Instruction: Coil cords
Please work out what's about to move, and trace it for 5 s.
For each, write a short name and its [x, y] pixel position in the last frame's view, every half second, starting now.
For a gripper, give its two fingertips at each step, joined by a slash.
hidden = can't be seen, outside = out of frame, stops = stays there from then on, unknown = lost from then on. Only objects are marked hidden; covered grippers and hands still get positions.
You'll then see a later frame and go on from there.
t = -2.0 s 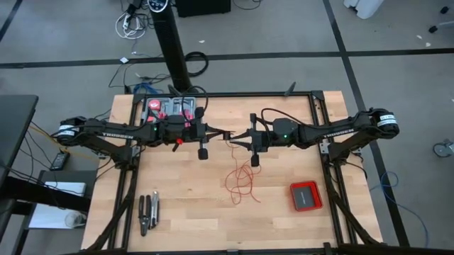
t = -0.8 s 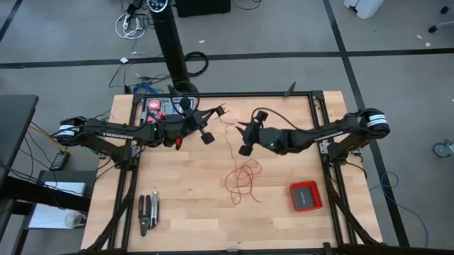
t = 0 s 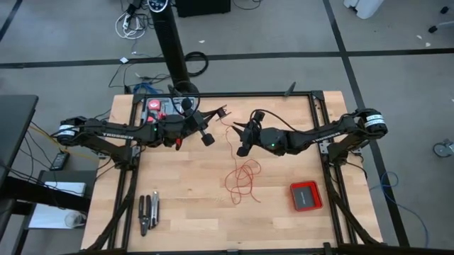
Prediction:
robot's left gripper: [217, 112]/[217, 112] [218, 113]/[218, 113] [220, 114]/[220, 114] [220, 117]/[220, 117] [223, 118]/[223, 118] [224, 115]/[224, 115] [224, 115]/[224, 115] [224, 115]/[224, 115] [226, 114]/[226, 114] [222, 107]/[222, 107] [220, 111]/[220, 111]
robot's right gripper: [233, 127]/[234, 124] [232, 127]/[232, 126] [226, 131]/[226, 131] [237, 123]/[237, 122] [235, 128]/[237, 124] [231, 135]/[232, 131] [230, 134]/[232, 130] [230, 132]/[230, 132] [228, 133]/[228, 133] [222, 147]/[222, 147] [222, 146]/[222, 146]

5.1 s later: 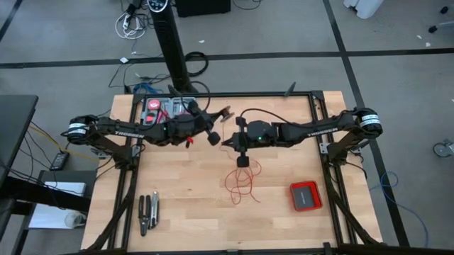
small dark spool: [226, 114] [227, 116] [228, 118] [229, 119] [228, 118] [231, 116] [232, 124] [231, 135] [231, 138] stops
robot's left gripper: [221, 114]/[221, 114] [224, 124]/[224, 124] [225, 122]/[225, 122] [226, 120]/[226, 120] [226, 118]/[226, 118] [227, 115]/[227, 115] [228, 123]/[228, 123] [228, 134]/[228, 134] stops
robot's right gripper: [222, 144]/[222, 144] [222, 142]/[222, 142] [222, 146]/[222, 146] [221, 141]/[221, 141] [221, 147]/[221, 145] [228, 148]/[228, 145] [238, 137]/[238, 134] [239, 135]/[239, 132] [236, 140]/[236, 134] [233, 139]/[233, 134] [233, 136]/[233, 136]

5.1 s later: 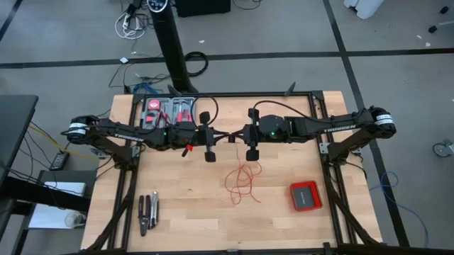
small dark spool: [232, 139] [230, 136] [229, 132] [227, 129] [230, 129] [234, 128] [230, 128] [227, 124] [227, 122] [228, 119] [226, 117]
robot's left gripper: [228, 133]/[229, 133] [224, 126]/[225, 132] [224, 129]/[225, 135] [223, 126]/[225, 132] [219, 127]/[219, 127] [220, 128]/[220, 129] [225, 129]/[225, 129] [230, 130]/[230, 130] [229, 126]/[231, 132] [229, 128]/[231, 134] [232, 134]/[233, 140]
robot's right gripper: [233, 134]/[233, 134] [235, 132]/[235, 132] [232, 127]/[232, 127] [230, 124]/[230, 124] [233, 127]/[233, 126] [238, 127]/[238, 127] [231, 124]/[231, 123] [229, 120]/[229, 120] [230, 118]/[230, 118] stops

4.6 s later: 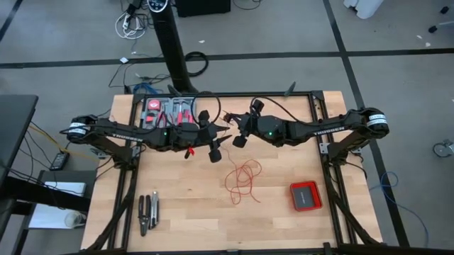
small dark spool: [228, 118] [226, 117] [224, 118] [228, 118] [229, 120] [229, 124] [228, 127] [228, 129] [230, 125] [230, 128] [228, 136]
robot's left gripper: [230, 129]/[232, 136] [232, 134]/[233, 141] [232, 136]/[233, 143] [229, 131]/[231, 138] [227, 132]/[228, 139] [226, 131]/[227, 138] [219, 124]/[220, 131] [217, 122]/[219, 129] [221, 122]/[223, 128] [218, 118]/[220, 124] [219, 124]/[220, 131]
robot's right gripper: [231, 115]/[231, 115] [229, 115]/[229, 115] [228, 115]/[228, 115] [232, 116]/[232, 116] [234, 118]/[234, 118] [235, 116]/[235, 116] [233, 123]/[233, 123] [231, 127]/[231, 127] [233, 123]/[233, 123] [233, 125]/[233, 125] [232, 135]/[232, 135]

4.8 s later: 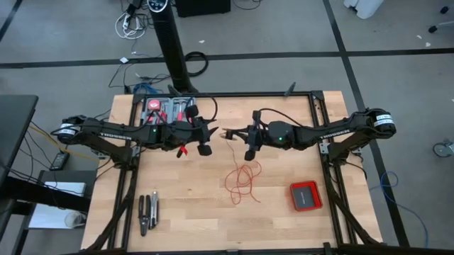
small dark spool: [228, 135] [228, 137] [228, 140] [228, 139] [229, 136] [230, 124] [230, 117] stops
robot's left gripper: [216, 120]/[218, 127] [221, 130]/[221, 137] [222, 129]/[222, 136] [226, 135]/[226, 135] [226, 134]/[226, 134] [225, 118]/[225, 118] [225, 113]/[225, 113] stops
robot's right gripper: [232, 132]/[232, 132] [231, 135]/[231, 135] [230, 137]/[230, 137] [230, 137]/[230, 136] [235, 135]/[236, 128] [241, 122]/[244, 116] [228, 131]/[230, 125] [227, 134]/[229, 128] [231, 138]/[232, 132] [229, 134]/[230, 132] [228, 135]/[229, 133]

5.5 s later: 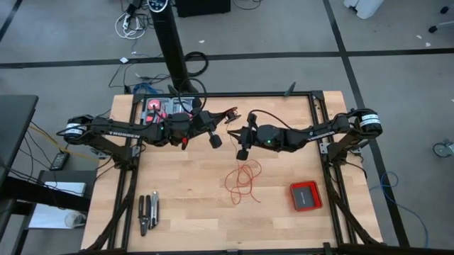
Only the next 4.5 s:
robot's right gripper: [228, 133]/[228, 133] [223, 135]/[223, 135] [227, 130]/[227, 130] [249, 119]/[249, 119] [242, 123]/[242, 123] [226, 127]/[226, 127] [224, 129]/[224, 129] [220, 134]/[220, 134] [222, 130]/[222, 130] [222, 131]/[222, 131]

